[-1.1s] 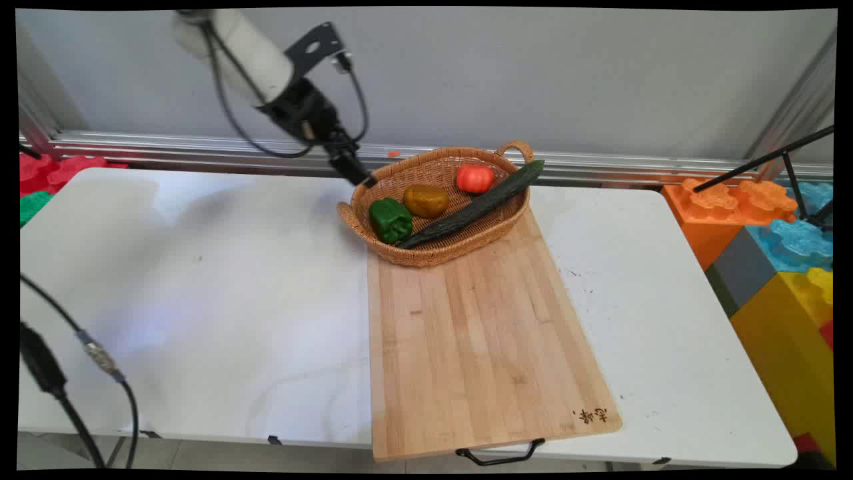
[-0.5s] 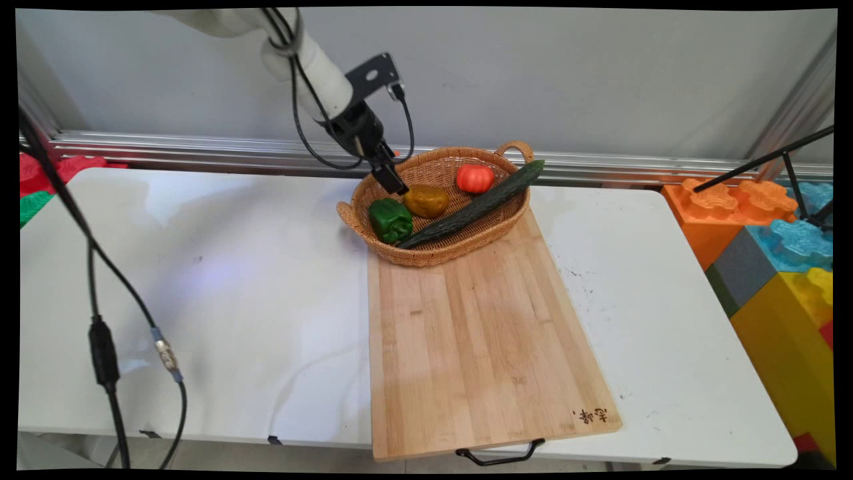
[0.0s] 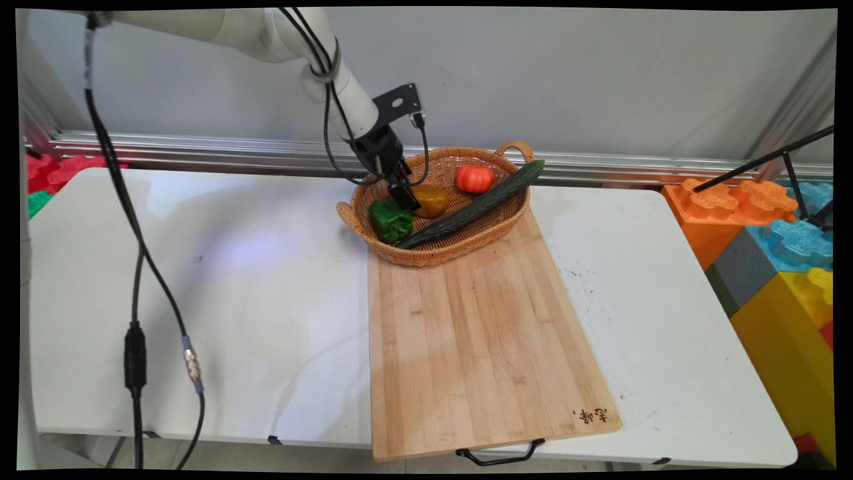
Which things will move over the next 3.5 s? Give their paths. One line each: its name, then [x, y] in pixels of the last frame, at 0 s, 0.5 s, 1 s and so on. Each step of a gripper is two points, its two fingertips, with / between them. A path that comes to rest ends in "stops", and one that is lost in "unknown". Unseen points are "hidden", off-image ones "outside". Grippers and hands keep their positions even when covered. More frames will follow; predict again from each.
yellow-brown potato: [425, 200] [426, 200] [432, 194] [441, 174] [461, 209] [481, 243] [498, 275] [497, 288]
black robot gripper: [413, 209]/[414, 193] [423, 214]/[420, 192] [430, 207]/[426, 185] [437, 190]/[433, 166] [457, 226]/[451, 200] [477, 261]/[469, 234] [495, 295]/[485, 265] [497, 317]/[483, 272]

